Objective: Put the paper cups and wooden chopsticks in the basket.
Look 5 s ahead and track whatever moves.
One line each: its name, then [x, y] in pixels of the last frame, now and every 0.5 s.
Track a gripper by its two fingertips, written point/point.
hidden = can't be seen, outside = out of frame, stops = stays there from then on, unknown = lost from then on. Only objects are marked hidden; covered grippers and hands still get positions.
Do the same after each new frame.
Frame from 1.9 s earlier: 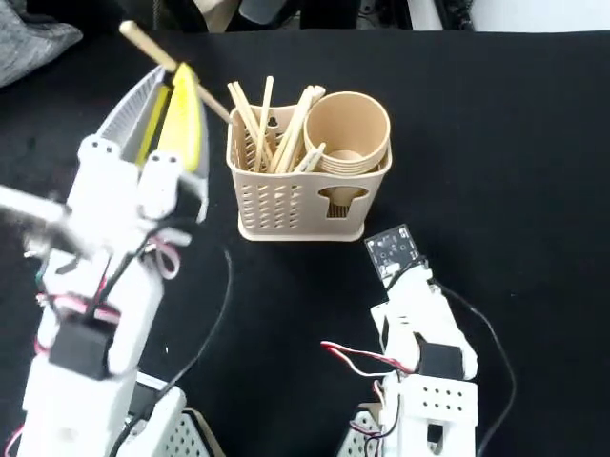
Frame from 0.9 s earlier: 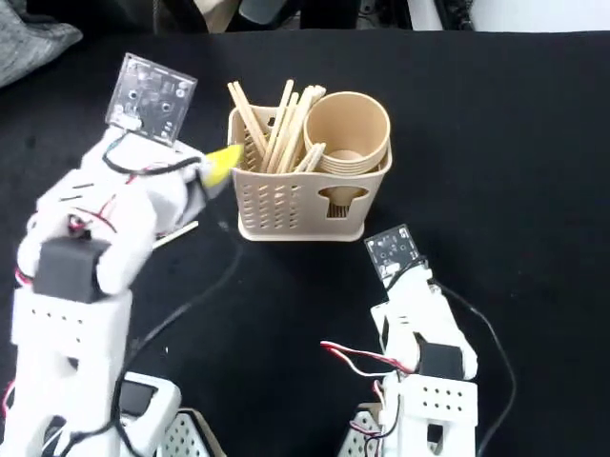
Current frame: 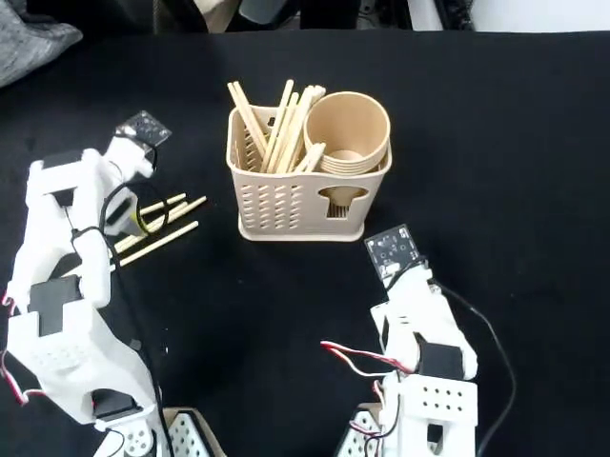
wooden chopstick: [105, 226] [106, 218] [100, 227] [126, 175] [158, 121] [240, 81] [266, 119] [286, 154] [294, 169] stops
left gripper: [124, 208]/[143, 229] [132, 203]/[142, 211] [131, 197]/[139, 204] [139, 150]/[153, 154] [153, 101]/[172, 103] [234, 65]/[254, 70] [257, 110]/[274, 113] [175, 152]/[221, 160] [116, 213]/[154, 232] [111, 259]/[136, 286] [115, 262]/[138, 288]

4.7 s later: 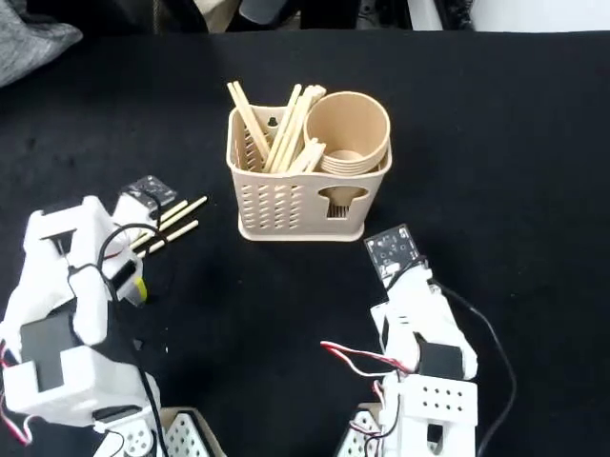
wooden chopstick: [124, 250] [124, 250] [124, 250] [124, 250] [123, 246] [120, 243] [119, 242] [122, 242] [127, 225] [157, 87] [229, 86]
wooden chopstick: [113, 252] [113, 252] [113, 252] [113, 252] [113, 248] [111, 244] stops
left gripper: [119, 270]/[144, 298] [112, 257]/[134, 282] [106, 243]/[124, 265] [127, 217]/[148, 240] [152, 202]/[168, 218] [159, 199]/[170, 210] [155, 200]/[169, 215] [159, 204]/[172, 218] [157, 187]/[169, 194] [153, 74]/[171, 73] [219, 74]/[235, 75]

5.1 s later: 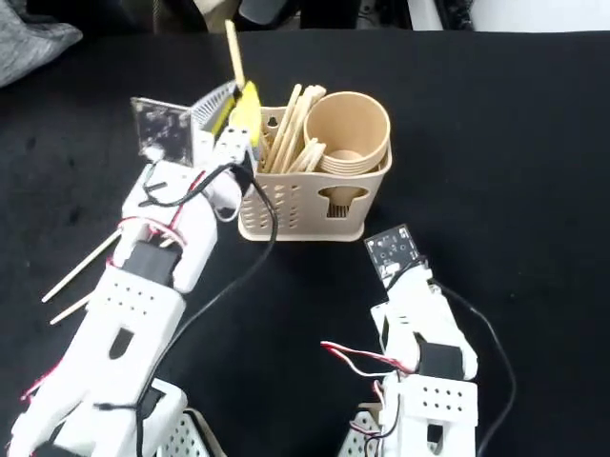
wooden chopstick: [245, 93] [269, 120] [284, 136] stops
wooden chopstick: [109, 242] hidden hidden hidden hidden hidden [165, 93] [216, 83] [268, 123] [278, 133] [278, 133]
left gripper: [235, 81]/[251, 83] [182, 137]/[203, 149] [153, 168]/[175, 185] [157, 161]/[176, 173] [162, 154]/[177, 162] [165, 126]/[179, 131] [165, 66]/[182, 70] [198, 45]/[217, 45] [222, 84]/[269, 91] [167, 162]/[211, 181] [160, 231]/[187, 256]

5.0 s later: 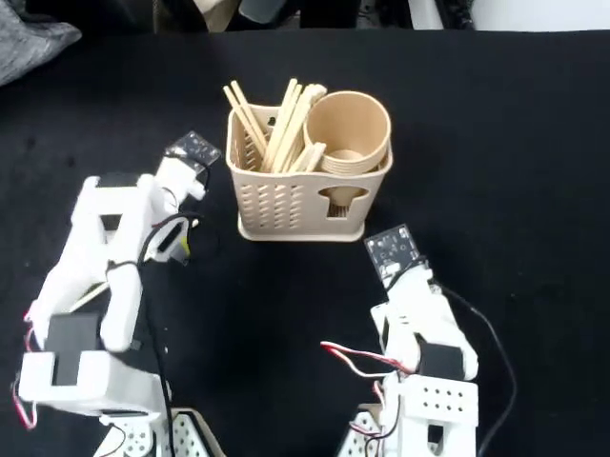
wooden chopstick: [125, 272] hidden hidden hidden hidden hidden [226, 103] [290, 160] stops
left gripper: [160, 231]/[187, 256] [170, 235]/[181, 247] [172, 232]/[183, 243] [174, 229]/[185, 239] [168, 200]/[181, 209] [167, 105]/[186, 107] [188, 73]/[218, 74] [235, 134]/[278, 141] [150, 175]/[163, 177] [125, 234]/[138, 237] [118, 255]/[131, 258]

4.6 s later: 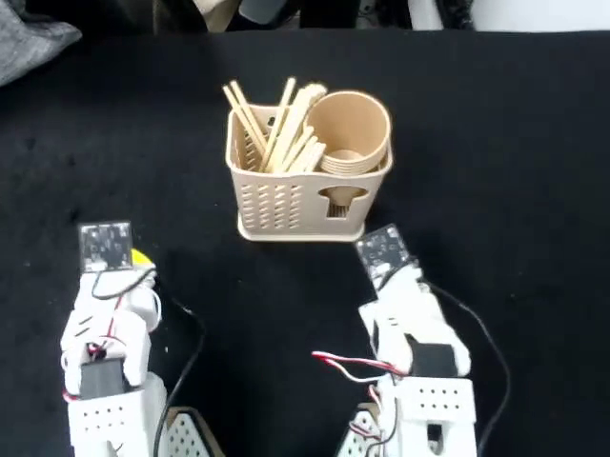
left gripper: [120, 246]/[133, 249] [118, 258]/[130, 260] [115, 270]/[127, 271] stops
right gripper: [387, 284]/[398, 280] [393, 285]/[404, 283] [399, 287]/[411, 285] stops

